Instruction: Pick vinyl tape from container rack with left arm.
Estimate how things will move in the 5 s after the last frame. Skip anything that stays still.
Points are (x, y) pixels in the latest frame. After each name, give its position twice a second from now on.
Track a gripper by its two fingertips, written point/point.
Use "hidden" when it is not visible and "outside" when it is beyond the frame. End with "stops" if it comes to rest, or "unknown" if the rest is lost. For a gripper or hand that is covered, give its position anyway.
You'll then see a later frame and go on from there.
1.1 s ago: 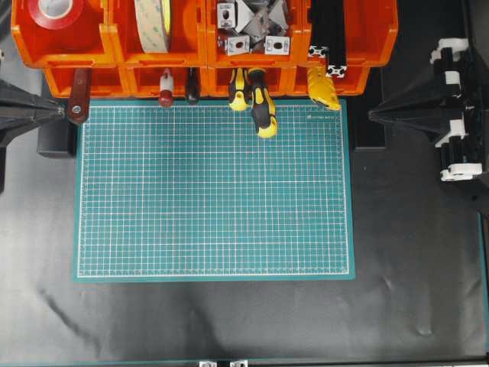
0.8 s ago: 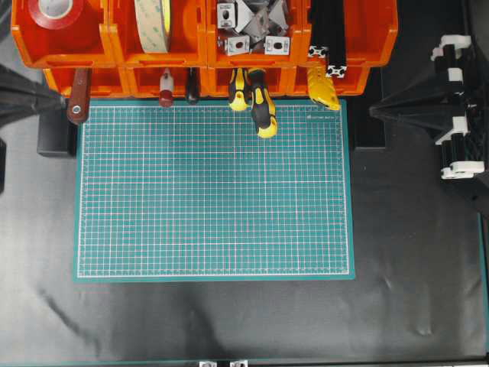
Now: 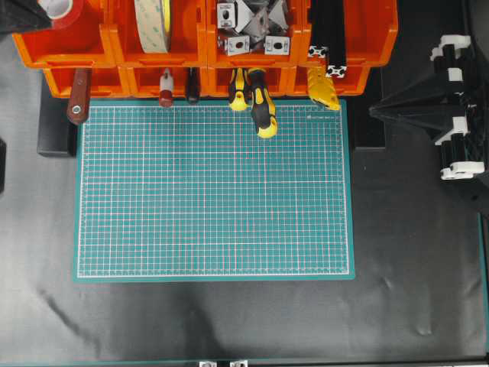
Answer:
red vinyl tape roll: (56, 5) (56, 5) (56, 5) hidden hidden (35, 2) (78, 90) (158, 187) (187, 210) (195, 203) (197, 206)
robot's left gripper: (53, 19)/(53, 27) outside/(54, 53) (65, 2)/(62, 67) (66, 11)/(64, 68) (66, 30)/(63, 48) outside/(49, 17) (90, 152)/(82, 174) (169, 218)/(162, 234) (186, 222)/(181, 236) (198, 205)/(186, 236) (197, 189)/(181, 240)

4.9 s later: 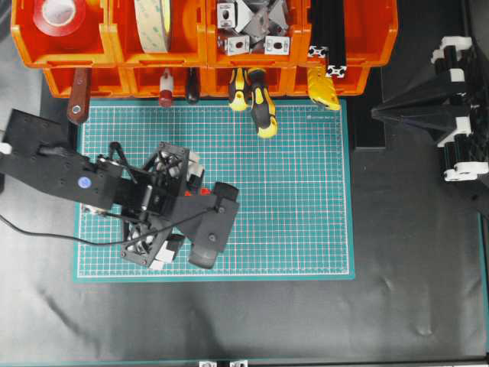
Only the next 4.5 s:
robot's left gripper: (200, 191)/(183, 241) (142, 162)/(126, 226) (25, 122)/(3, 193) (3, 114)/outside (11, 118)/outside outside outside outside (6, 115)/outside (8, 115)/outside
robot's right gripper: (384, 114)/(383, 104) (385, 114)/(384, 104) (385, 117)/(384, 107) (396, 113)/(395, 103) (396, 118)/(395, 108) (396, 119)/(394, 109) (405, 114)/(404, 104) (395, 123)/(394, 114) stops

